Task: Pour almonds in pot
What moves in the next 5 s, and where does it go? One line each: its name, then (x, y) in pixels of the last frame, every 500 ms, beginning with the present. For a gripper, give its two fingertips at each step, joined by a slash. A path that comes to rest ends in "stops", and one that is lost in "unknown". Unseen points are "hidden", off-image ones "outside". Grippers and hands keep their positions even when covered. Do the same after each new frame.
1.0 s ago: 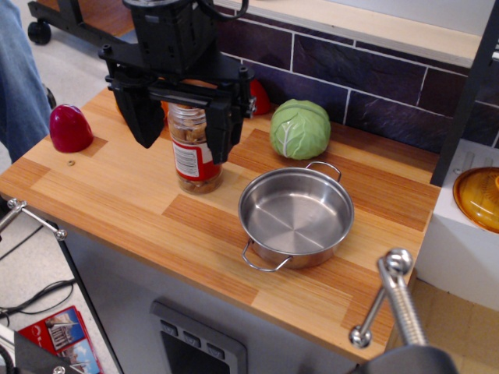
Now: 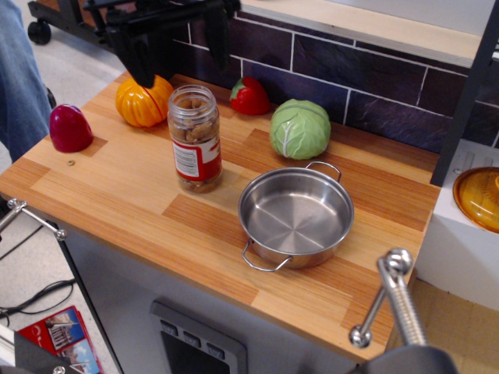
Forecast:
clear almond jar with red label: (196, 142) (196, 142) (196, 142) (196, 142) (196, 142) (195, 145) (202, 149) (217, 146) (226, 106) (261, 104) (264, 112)
brown almonds: (196, 150) (196, 150) (196, 150) (196, 150) (196, 150) (196, 153) (202, 156) (218, 152) (225, 110) (260, 107) (265, 120)
black two-finger gripper: (147, 87)/(222, 68) (129, 83)/(195, 62) (115, 95)/(173, 73) (126, 94)/(178, 71) (143, 122)/(192, 96) (159, 153)/(212, 128) (176, 172)/(231, 150) (194, 168)/(245, 146) (203, 130)/(249, 110) (240, 132)/(284, 111) (242, 131)/(286, 111)

